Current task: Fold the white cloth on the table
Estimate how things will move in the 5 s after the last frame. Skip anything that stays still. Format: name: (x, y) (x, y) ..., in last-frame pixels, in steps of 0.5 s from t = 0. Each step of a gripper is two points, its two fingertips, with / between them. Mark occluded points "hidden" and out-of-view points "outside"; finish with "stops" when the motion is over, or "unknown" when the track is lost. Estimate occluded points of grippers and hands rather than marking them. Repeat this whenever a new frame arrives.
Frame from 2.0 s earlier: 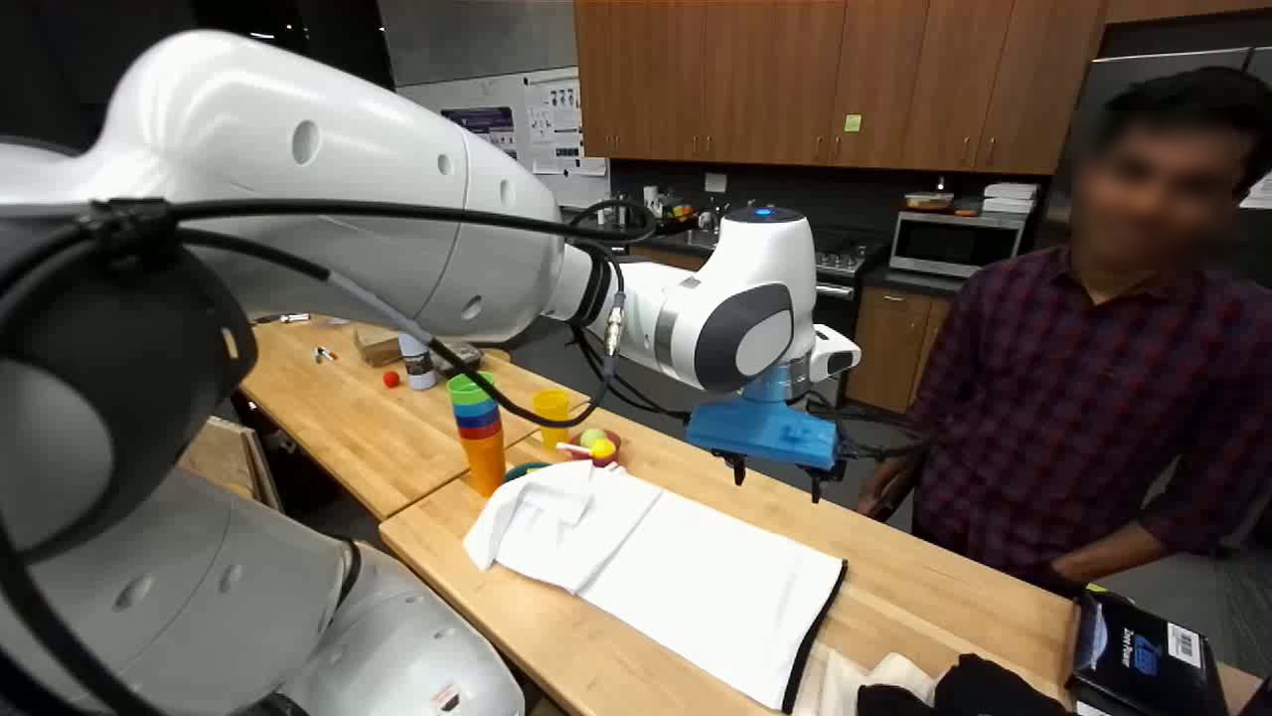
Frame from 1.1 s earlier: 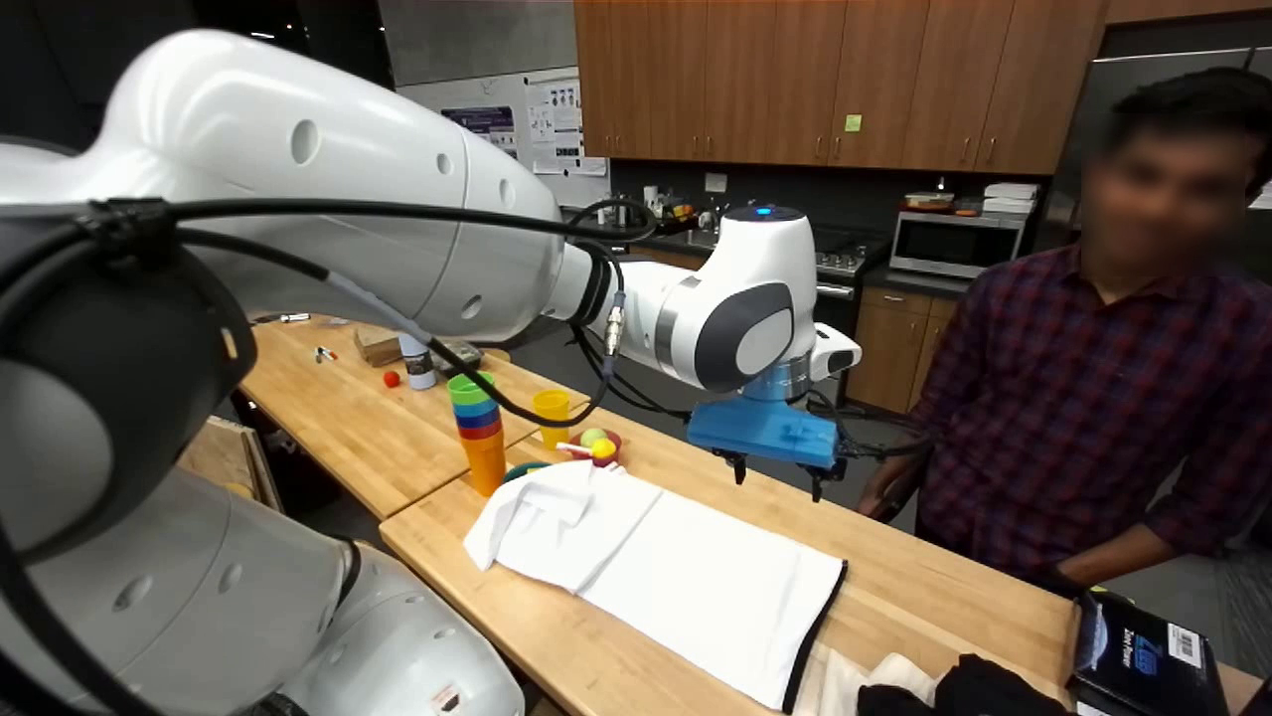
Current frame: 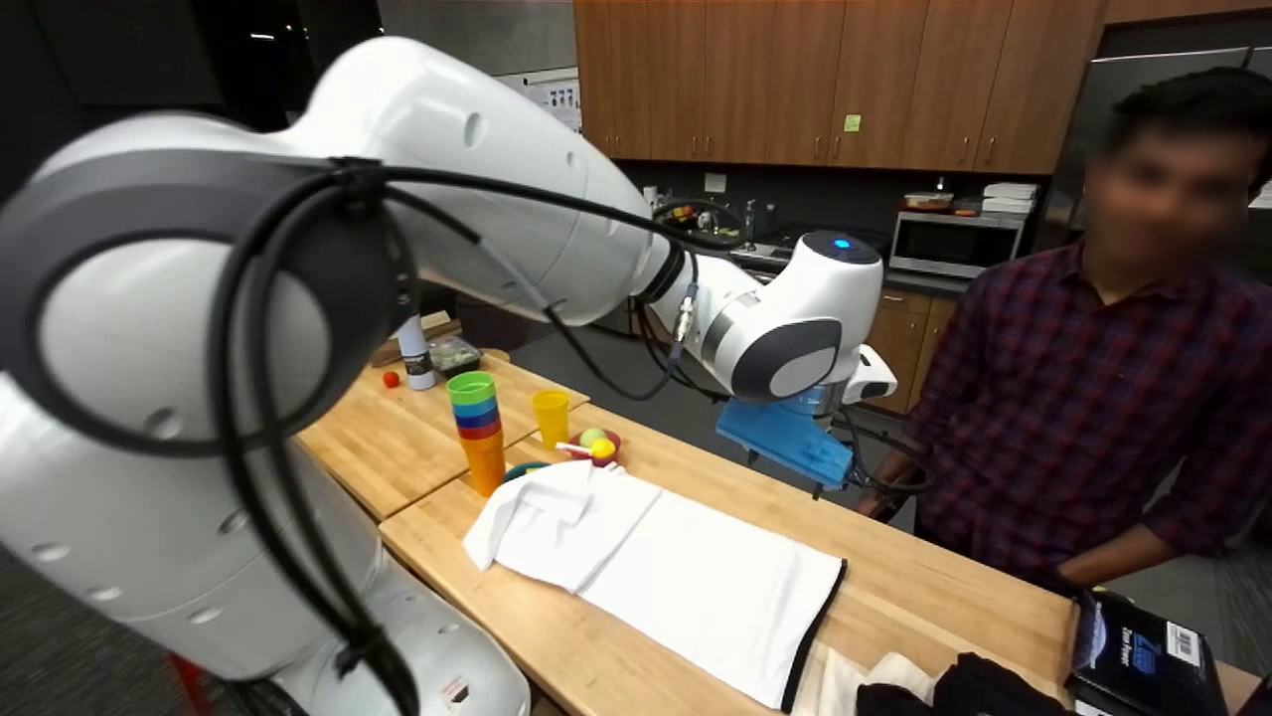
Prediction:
gripper: (814, 494)/(754, 464) (814, 495)/(756, 464) (814, 495)/(756, 464) (814, 495)/(755, 464) (769, 477)/(727, 437) (709, 415)/(687, 371) (622, 399)/(599, 355) (607, 439)/(578, 395) (598, 430)/(570, 389) (549, 419)/(517, 391) (537, 431)/(503, 404)

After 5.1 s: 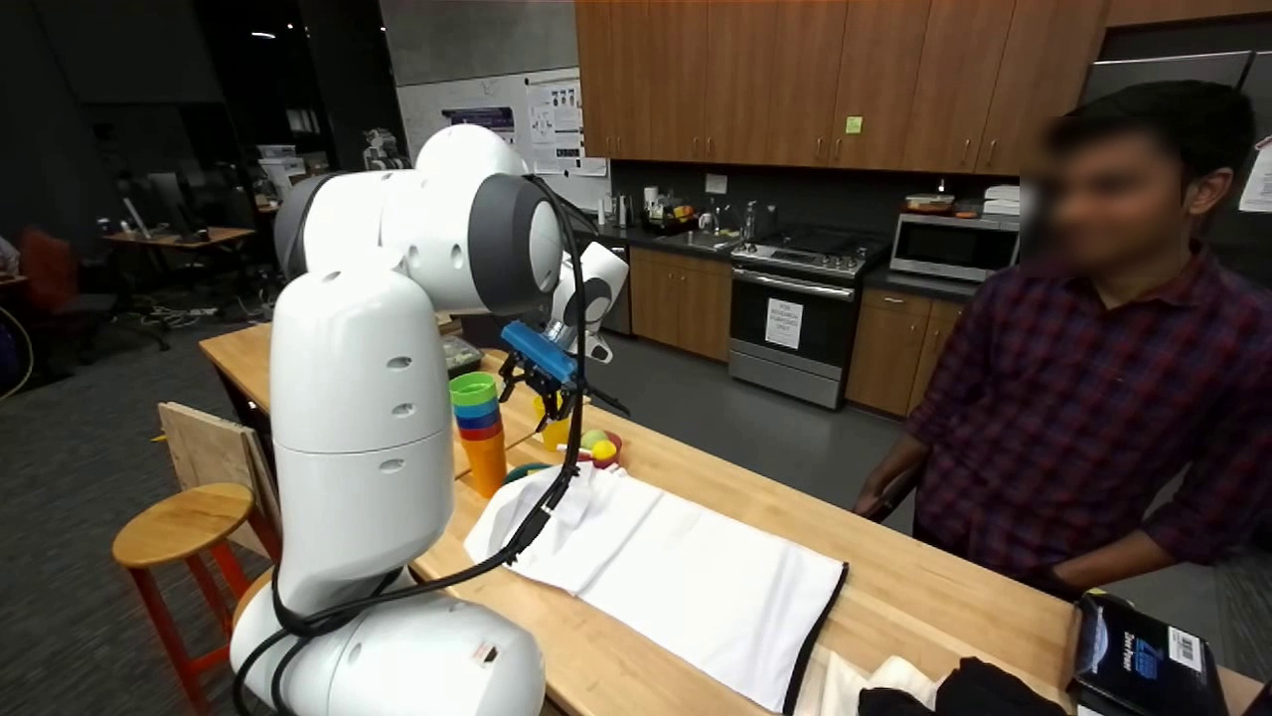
gripper: (537, 431)/(503, 404) (537, 431)/(503, 404) (560, 440)/(522, 420) (581, 453)/(543, 436) (574, 456)/(536, 438) (577, 463)/(543, 446) (579, 482)/(542, 470) (577, 482)/(540, 470) (577, 482)/(540, 470) (583, 488)/(549, 477) (590, 497)/(563, 484)

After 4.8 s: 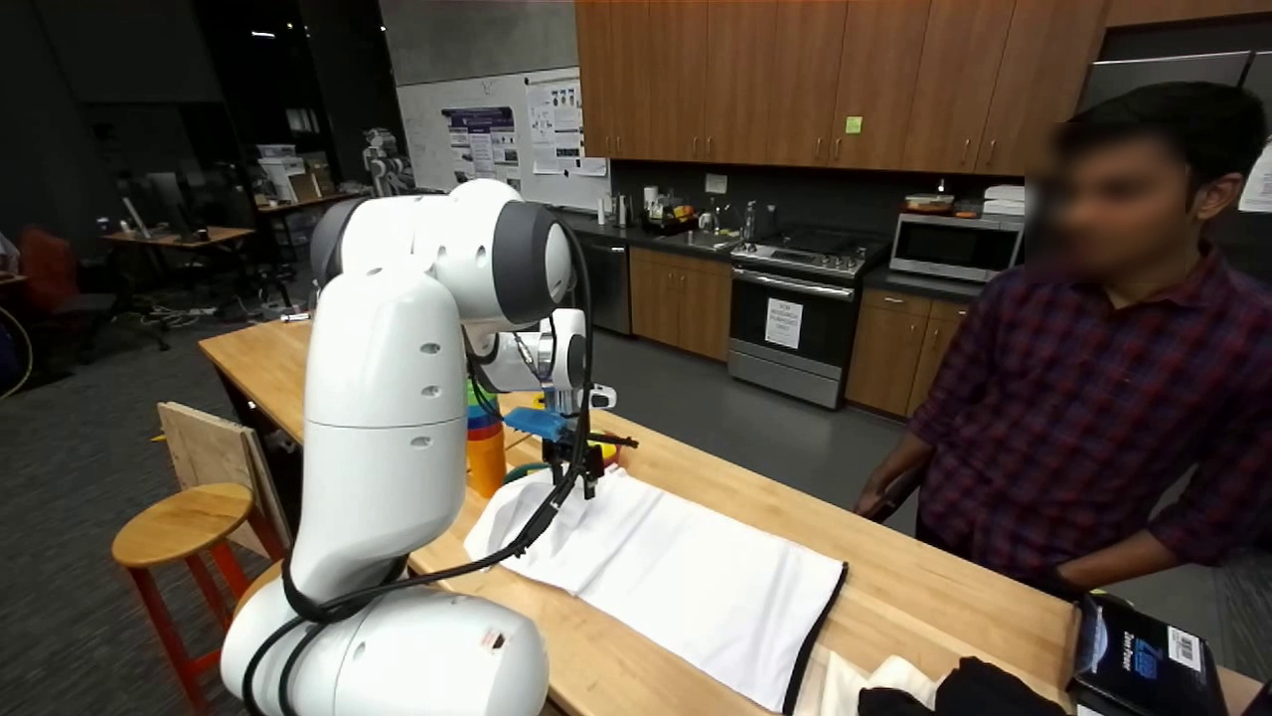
gripper: (589, 498)/(560, 486) (585, 492)/(560, 477) (555, 499)/(536, 480) (540, 504)/(534, 497) (537, 506)/(534, 502) (545, 509)/(536, 499) (574, 485)/(553, 468) (548, 468)/(522, 450) (539, 492)/(511, 475) (541, 491)/(520, 477) (536, 484)/(531, 480)

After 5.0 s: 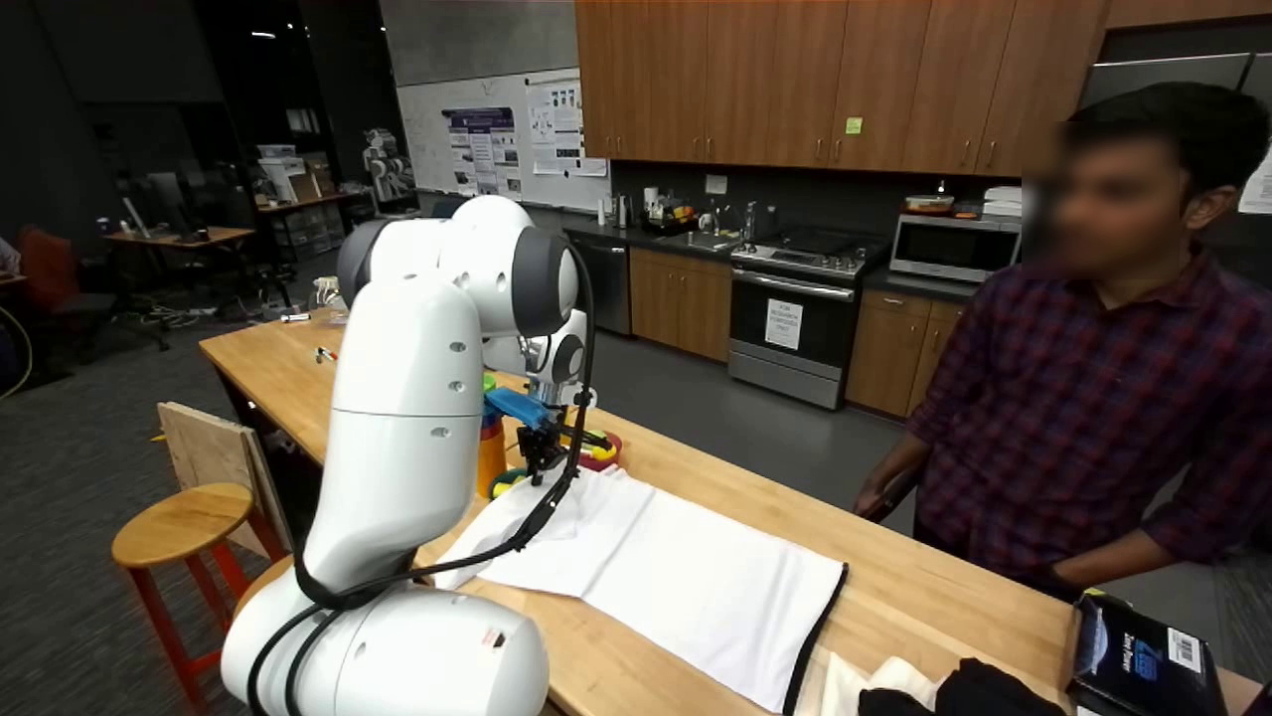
white cloth: (658, 575) (658, 575) (665, 574) (684, 573) (688, 581) (696, 588) (737, 605) (761, 618) stops
gripper: (536, 484)/(531, 480) (536, 483)/(535, 483) (572, 478)/(572, 477) (622, 464)/(622, 464) (646, 500)/(645, 500) (709, 555)/(708, 554) (886, 550)/(884, 549) (905, 545)/(885, 540) (905, 548)/(867, 540) (766, 483)/(715, 467) (669, 460)/(621, 455)

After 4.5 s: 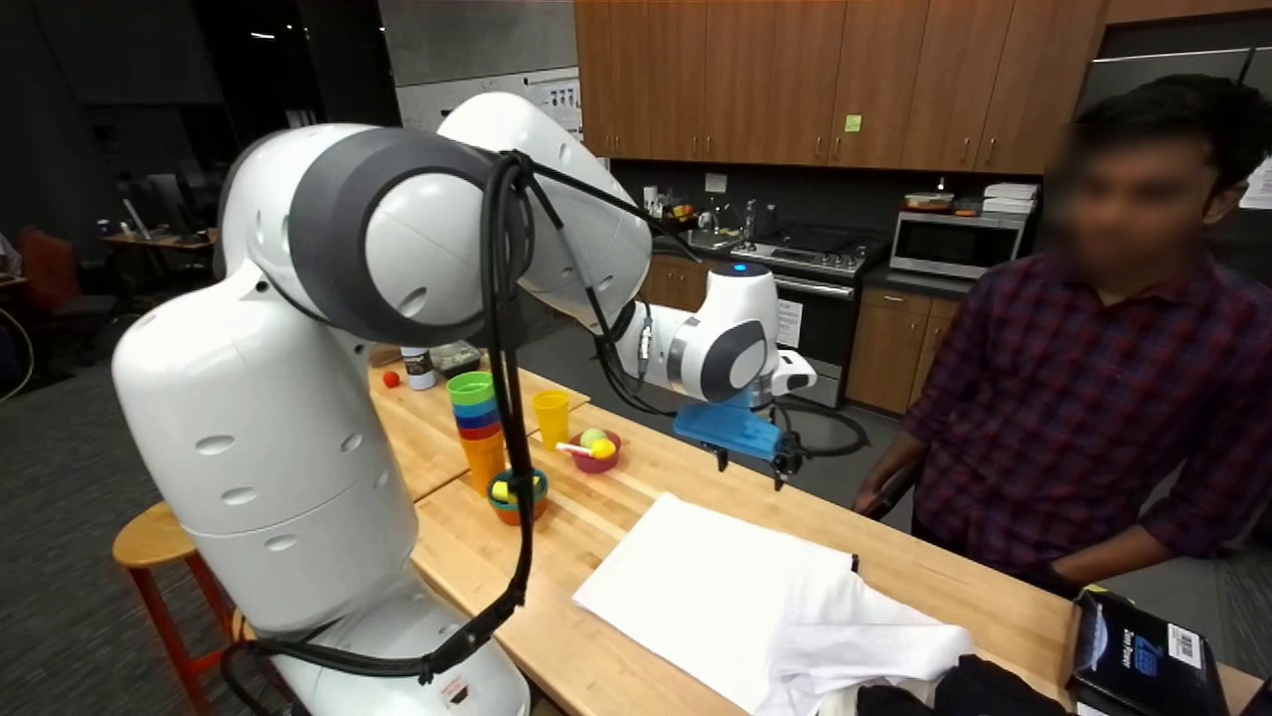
white cloth: (763, 622) (763, 622) (763, 622) (763, 622) (763, 622) (763, 622) (763, 622) (763, 622) (762, 621) (753, 612) (736, 596)
gripper: (777, 488)/(726, 471) (671, 461)/(622, 455) (672, 462)/(623, 456) (651, 477)/(604, 471) (613, 511)/(570, 507) (635, 525)/(595, 520) (653, 529)/(619, 524) (654, 543)/(622, 535) (645, 541)/(623, 534) (642, 541)/(640, 540) (624, 518)/(624, 517)

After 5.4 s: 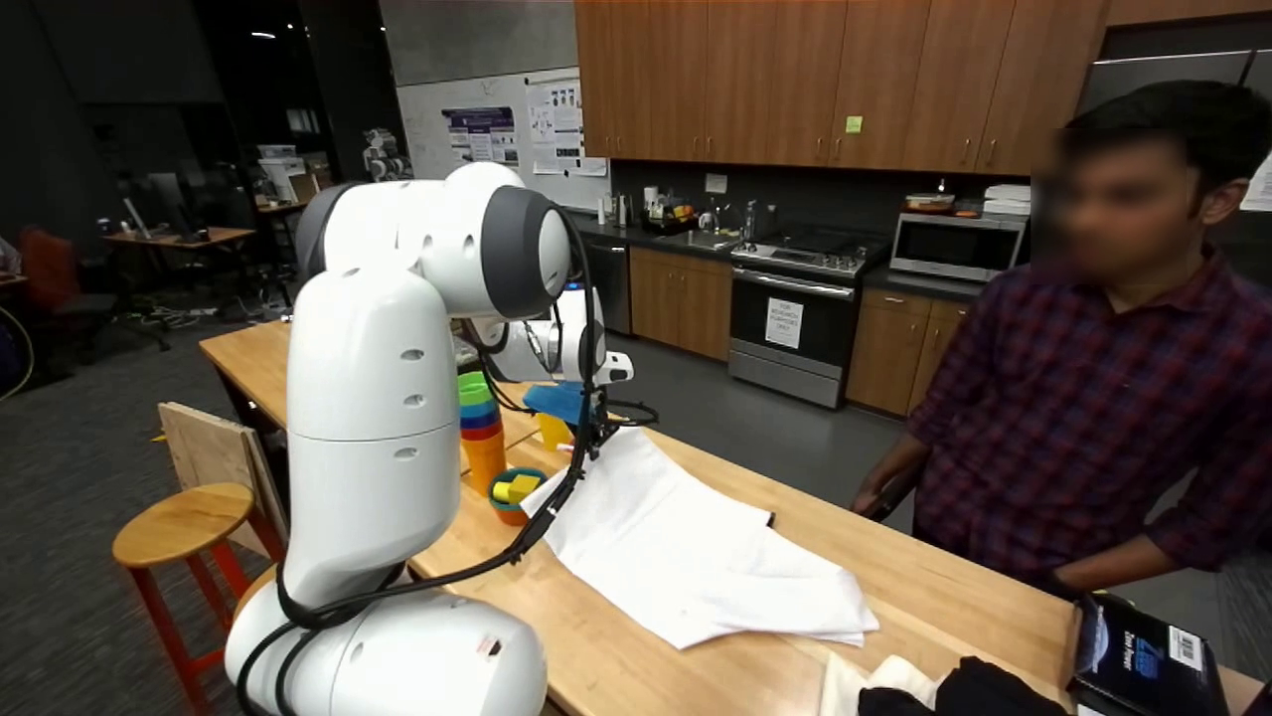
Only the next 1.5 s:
white cloth: (680, 545) (646, 519) (680, 531) (706, 541)
gripper: (593, 457)/(593, 457) (592, 430)/(591, 430) (692, 457)/(692, 457) (719, 480)/(719, 480)

